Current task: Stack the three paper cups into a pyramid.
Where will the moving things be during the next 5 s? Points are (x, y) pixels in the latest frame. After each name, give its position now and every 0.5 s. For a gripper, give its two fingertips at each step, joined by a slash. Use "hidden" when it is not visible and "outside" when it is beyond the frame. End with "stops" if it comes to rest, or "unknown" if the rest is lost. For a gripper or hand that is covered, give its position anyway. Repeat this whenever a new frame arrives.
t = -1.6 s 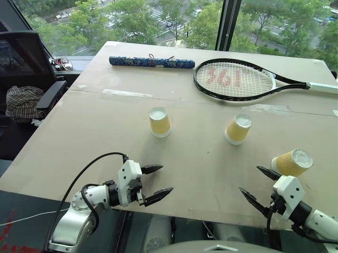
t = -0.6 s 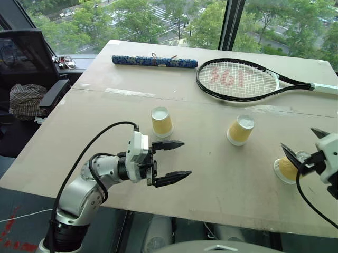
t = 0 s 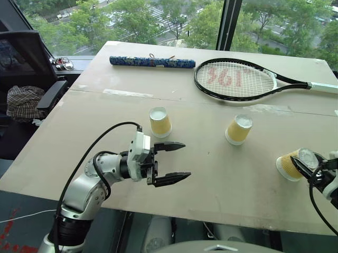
yellow paper cup: (297, 164) (253, 155) (209, 145) (194, 147) stops
left gripper: (186, 145)/(191, 173) (171, 157)/(176, 185) (156, 168)/(162, 196) (154, 168)/(161, 196) (153, 162)/(160, 190) (153, 163)/(160, 191) (155, 164)/(163, 191) (160, 165)/(168, 191) (161, 163)/(171, 189) stops
right gripper: (308, 151)/(290, 156) (258, 141)/(246, 152) (208, 130)/(202, 148) (204, 125)/(194, 150) (234, 108)/(219, 128) (234, 111)/(224, 124) (231, 115)/(229, 118) (232, 111)/(218, 130) (231, 116)/(229, 120) (235, 115)/(230, 120) (251, 105)/(233, 119)

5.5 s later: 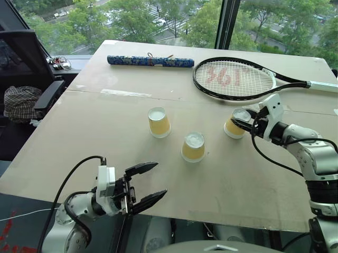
yellow paper cup: (237, 123) (242, 154) (224, 155) (219, 154) stops
yellow paper cup: (160, 122) (160, 122) (160, 122) (160, 122) (160, 122) (164, 122) (170, 120) (172, 118) (171, 117) (178, 117) (196, 118)
left gripper: (158, 163)/(167, 190) (157, 162)/(166, 188) (156, 159)/(164, 187) (154, 161)/(162, 188) (138, 137)/(151, 154) (142, 115)/(156, 127) (158, 111)/(167, 119) (161, 109)/(169, 117) (158, 106)/(169, 117) (166, 105)/(176, 119) (189, 105)/(196, 119)
right gripper: (242, 109)/(230, 119) (242, 138)/(236, 154) (226, 141)/(217, 158) (220, 139)/(210, 160) (228, 130)/(217, 158) (242, 129)/(229, 161) (248, 133)/(233, 166) (253, 138)/(237, 169) (259, 143)/(243, 172) (263, 145)/(246, 174) (269, 147)/(252, 176)

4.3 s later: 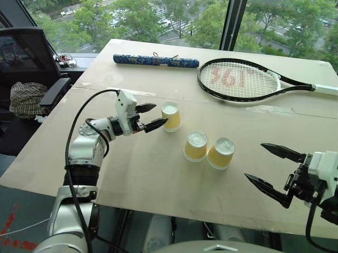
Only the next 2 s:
yellow paper cup: (171, 117) (188, 118) (206, 119) (211, 129) (207, 130)
left gripper: (156, 105)/(168, 119) (180, 105)/(188, 119) (203, 104)/(208, 119) (204, 114)/(208, 131) (181, 119)/(187, 137)
right gripper: (260, 144)/(244, 173) (267, 146)/(250, 175) (273, 147)/(256, 177) stops

